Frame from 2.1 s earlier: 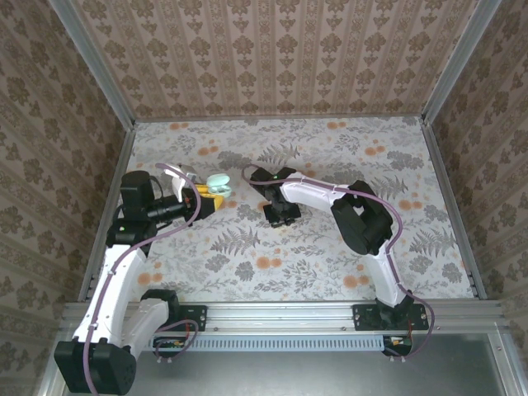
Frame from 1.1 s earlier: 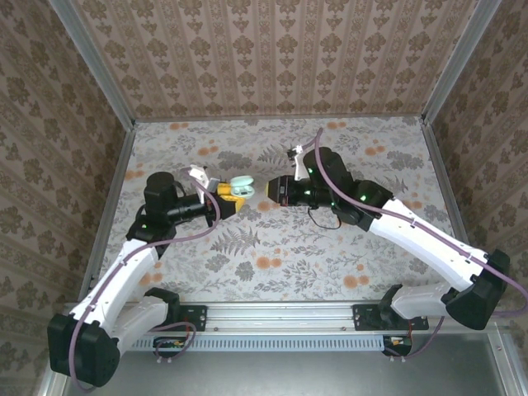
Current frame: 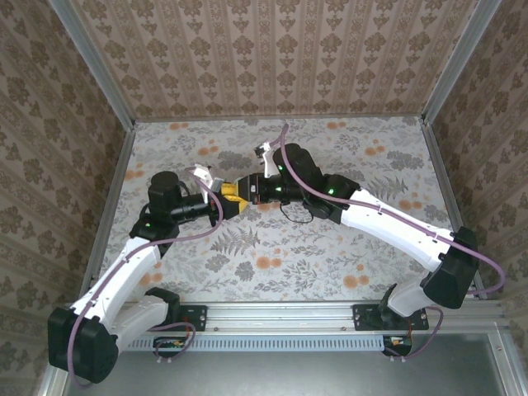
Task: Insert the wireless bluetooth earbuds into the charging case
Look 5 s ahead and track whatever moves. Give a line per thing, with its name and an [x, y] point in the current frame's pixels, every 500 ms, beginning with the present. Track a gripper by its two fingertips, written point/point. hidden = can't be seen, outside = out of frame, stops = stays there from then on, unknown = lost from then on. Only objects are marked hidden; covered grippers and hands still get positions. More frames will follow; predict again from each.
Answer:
robot's right gripper: [236, 188]/[240, 188] [235, 189]/[240, 188] [233, 189]/[240, 188] [234, 189]/[243, 188] [237, 190]/[247, 188] [239, 190]/[249, 189] [241, 187]/[251, 186] [241, 188]/[250, 187] [237, 191]/[246, 190] stops

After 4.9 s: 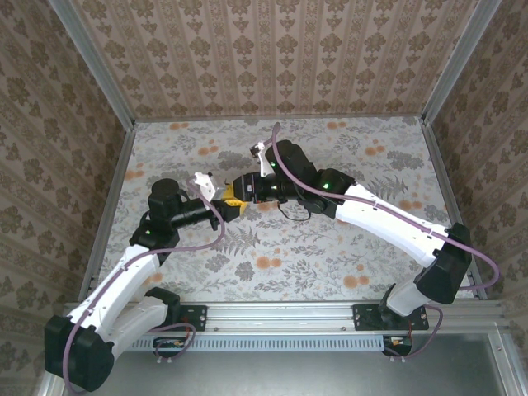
mint green charging case: hidden [236, 182] [224, 178] [220, 179] [219, 180] [219, 180] [219, 180] [220, 180] [227, 183] [229, 187] [230, 191]
mint green earbud: hidden [233, 186] [222, 182] [218, 183] [217, 184] [216, 184] [216, 184] [217, 185] [224, 187] [226, 191] [227, 195]
robot's left gripper: [242, 193]/[246, 201] [233, 187]/[237, 193] [222, 183]/[227, 189] [218, 184]/[223, 190] [216, 185]/[222, 191] [217, 186]/[222, 191] [216, 186]/[221, 191] [217, 186]/[222, 191] [224, 189]/[229, 195] [229, 192]/[233, 198] [228, 198]/[233, 204]
robot's right gripper: [234, 188]/[244, 187] [239, 188]/[249, 187] [268, 170]/[279, 171] [246, 174]/[255, 175] [241, 176]/[251, 177] [244, 178]/[254, 178] [245, 181]/[254, 180] [251, 191]/[258, 190] [280, 214]/[286, 212] [286, 210]/[296, 209] [276, 211]/[284, 210]

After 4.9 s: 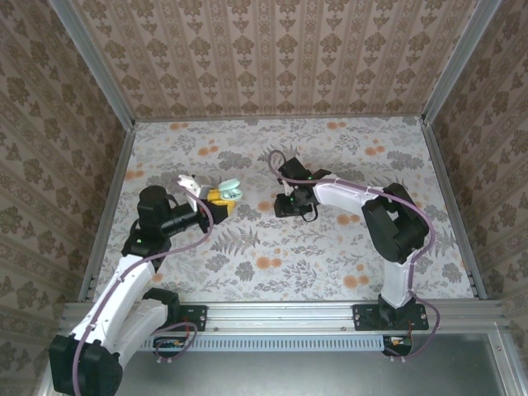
mint green charging case: [230, 191] [230, 192] [230, 194] [230, 195] [230, 195] [230, 195] [230, 196] [230, 196] [237, 196] [244, 196] [247, 196]
mint green earbud: [227, 195] [227, 196] [227, 198] [227, 199] [227, 199] [227, 199] [227, 200] [227, 200] [233, 200] [241, 200] [243, 200]
robot's left gripper: [228, 196]/[232, 202] [227, 199]/[232, 205] [227, 200]/[232, 205] [228, 200]/[233, 206] [228, 200]/[233, 206] [227, 200]/[232, 205] [227, 201]/[232, 206] [227, 201]/[232, 206] [233, 200]/[237, 206] [242, 200]/[246, 207] [244, 200]/[248, 207]
robot's right gripper: [279, 213]/[287, 212] [267, 202]/[275, 200] [272, 211]/[280, 209] [275, 214]/[283, 212] [276, 213]/[284, 211] [273, 210]/[282, 205] [275, 215]/[282, 210] [279, 212]/[281, 211] [287, 189]/[290, 188] [271, 192]/[274, 191] [261, 191]/[263, 189]

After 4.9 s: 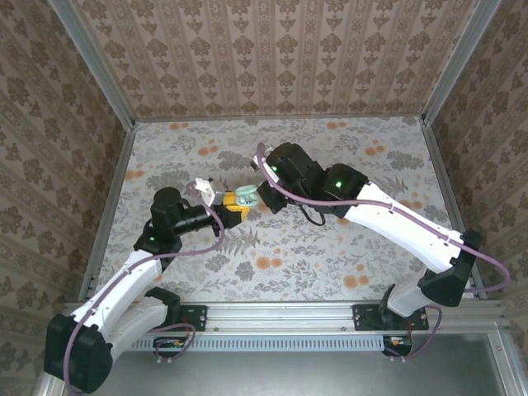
mint green charging case: [247, 196] [247, 196] [247, 196] [247, 197] [247, 198] [247, 198] [247, 197] [251, 195] [263, 189] [271, 186] [271, 185]
mint green earbud: [243, 200] [243, 200] [243, 200] [243, 200] [243, 201] hidden hidden [248, 198] [259, 192] [266, 189] hidden
mint green earbud: hidden hidden hidden hidden hidden hidden hidden [256, 197] [268, 192] [276, 188] hidden
robot's left gripper: [244, 200]/[248, 207] [244, 200]/[248, 207] [244, 200]/[248, 207] [244, 200]/[248, 208] [244, 202]/[248, 209] [244, 201]/[248, 209] [244, 201]/[248, 208] [245, 198]/[248, 206] [265, 193]/[268, 201] [268, 187]/[271, 195] [269, 184]/[272, 192]
robot's right gripper: [263, 190]/[265, 188] [257, 194]/[259, 192] [255, 196]/[257, 195] [255, 198]/[257, 197] [253, 203]/[259, 198] [248, 205]/[257, 198] [247, 202]/[256, 196] [268, 176]/[278, 173] [274, 167]/[285, 171] [269, 171]/[279, 176] [269, 173]/[279, 178]

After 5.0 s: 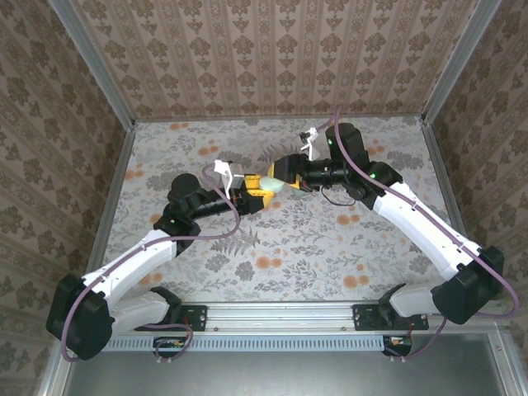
mint green charging case: [271, 185] [271, 184] [271, 184] [267, 186] [266, 194] [268, 209] [269, 222] [271, 224] stops
robot's left gripper: [269, 184]/[272, 192] [268, 184]/[271, 192] [268, 183]/[271, 191] [264, 180]/[272, 196] [237, 185]/[256, 210] [213, 197]/[238, 217] [192, 201]/[221, 214] [162, 186]/[194, 189] [147, 197]/[178, 196] [153, 197]/[183, 196] [161, 192]/[189, 192]
robot's right gripper: [269, 173]/[279, 178] [270, 175]/[280, 181] [268, 178]/[274, 183] [266, 179]/[269, 183] [266, 188]/[270, 191] [268, 217]/[273, 219] [269, 217]/[281, 221] [299, 180]/[329, 178] [354, 192]/[386, 191] [369, 185]/[399, 190] [360, 187]/[389, 190]

